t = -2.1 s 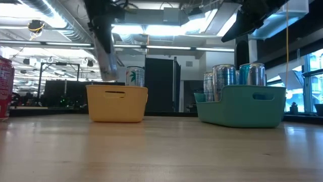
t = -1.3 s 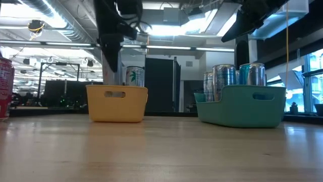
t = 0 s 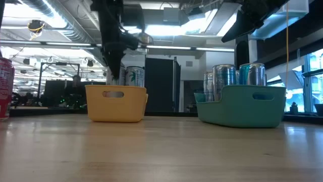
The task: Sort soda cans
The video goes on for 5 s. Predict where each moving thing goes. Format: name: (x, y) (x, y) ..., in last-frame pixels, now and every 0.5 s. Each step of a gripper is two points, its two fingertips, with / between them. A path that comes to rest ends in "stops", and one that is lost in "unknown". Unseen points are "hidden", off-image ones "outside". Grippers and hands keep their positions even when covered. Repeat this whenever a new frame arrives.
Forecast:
robot's left gripper: (115, 78)/(117, 79) (112, 56)/(115, 54) (102, 33)/(103, 26) (115, 20)/(113, 10) (117, 16)/(115, 7) (100, 5)/outside outside outside outside outside outside
robot's right gripper: (222, 41)/(222, 41) (222, 41)/(222, 41) (222, 41)/(222, 41) (222, 41)/(222, 41) (222, 41)/(222, 42) (224, 43)/(224, 43) (225, 44)/(225, 44) (228, 42)/(228, 42) stops

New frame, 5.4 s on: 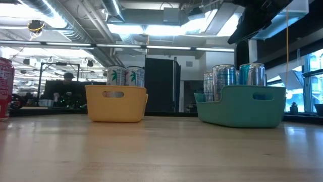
white can with pink label: hidden hidden hidden hidden (118, 10) (127, 8) (143, 5) (140, 13) (125, 29) (127, 54) (135, 80)
robot's left gripper: outside outside outside outside outside outside outside outside (120, 14)/(132, 15) (127, 42)/(141, 43) (134, 69)/(149, 68)
robot's right gripper: (229, 43)/(228, 43) (229, 43)/(228, 43) (229, 43)/(229, 43) (228, 42)/(228, 42) outside (176, 2)/(175, 2) (176, 7)/(176, 7) (169, 34)/(169, 35) (173, 37)/(173, 37) (172, 41)/(172, 41) (170, 46)/(170, 46)

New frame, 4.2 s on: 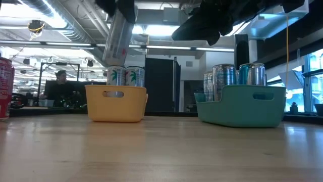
white can with pink label: (120, 35) (131, 66) (134, 84) (133, 90) stops
yellow plastic basket: (117, 103) (117, 103) (120, 103) (123, 103) stops
robot's left gripper: (122, 23)/(134, 25) (134, 52)/(147, 52) (131, 77)/(145, 77) (129, 79)/(145, 80) (134, 57)/(150, 56) (128, 17)/(139, 9) (128, 16)/(138, 11) (129, 18)/(137, 17) (131, 17)/(138, 12) stops
robot's right gripper: (173, 38)/(173, 38) (171, 43)/(171, 44) (168, 47)/(168, 48) (166, 50)/(166, 50) (165, 45)/(166, 45) (172, 11)/(172, 11) outside outside outside outside outside

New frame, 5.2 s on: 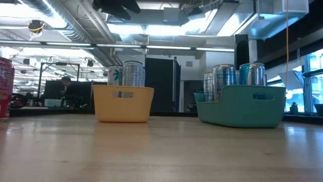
white can with pink label: hidden hidden hidden hidden hidden hidden (144, 3) (137, 5) (134, 21) (129, 51) (125, 73)
robot's left gripper: (131, 19)/(140, 13) (131, 19)/(140, 13) (130, 22)/(139, 16) (128, 28)/(137, 24) (129, 27)/(138, 22) (134, 22)/(138, 8) (128, 6)/outside (118, 10)/(118, 10) (104, 14)/(104, 13) (79, 9)/(79, 9) (80, 11)/(80, 11)
robot's right gripper: outside outside outside outside outside outside outside outside outside (120, 31)/(130, 35) (116, 52)/(128, 56)

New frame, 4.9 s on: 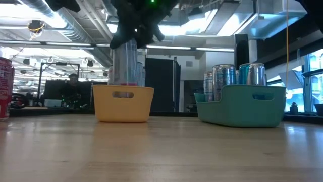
white can with pink label: (125, 72) (126, 80) (127, 87) stops
teal plastic basket: (241, 106) (241, 106) (241, 106) (241, 106) (241, 106) (241, 106) (241, 106) (237, 106) (229, 106) (211, 106) (197, 105)
silver and blue can: (225, 95) (225, 95) (225, 95) (225, 95) (225, 95) (225, 95) (225, 95) (221, 95) (212, 95) (194, 95) (181, 95)
silver and blue can: (252, 94) (252, 94) (252, 94) (252, 94) (252, 94) (251, 94) (249, 94) (247, 94) (239, 94) (218, 94) (203, 94)
robot's right gripper: (116, 47)/(127, 51) (119, 65)/(132, 69) (118, 51)/(136, 58) (177, 18)/(189, 29) (244, 33)/(255, 35) (271, 68)/(287, 68) (271, 97)/(276, 97) (266, 105)/(266, 105) (249, 108)/(249, 108) (228, 111)/(228, 111) (213, 110)/(213, 111)

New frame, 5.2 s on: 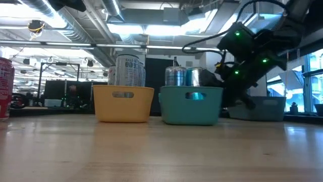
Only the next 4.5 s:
white can with pink label: (127, 87) (126, 87) (125, 87) (125, 87) (125, 87) (125, 87) (125, 87) (124, 87) (121, 87) (118, 87)
yellow plastic basket: (123, 103) (122, 103) (121, 103) (121, 103) (121, 103) (121, 103) (121, 103) (120, 103) (117, 103) (114, 103)
teal plastic basket: (191, 105) (180, 105) (180, 105) (180, 105) (179, 105) (179, 105) (179, 105) (177, 105) (174, 105) (171, 105)
silver and blue can: (176, 95) (166, 95) (166, 95) (166, 95) (166, 95) (165, 95) (165, 95) (164, 95) (161, 95) (159, 95)
silver and blue can: (197, 95) (186, 94) (188, 94) (189, 95) (188, 95) (187, 95) (187, 95) (186, 95) (183, 95) (181, 95)
robot's right gripper: (206, 110)/(206, 110) (198, 103)/(198, 103) (213, 69)/(213, 69) (194, 91)/(194, 91) (186, 101)/(186, 101) (179, 101)/(179, 101) (182, 105)/(182, 105) (221, 97)/(222, 97) (201, 100)/(202, 100) (199, 100)/(199, 100)

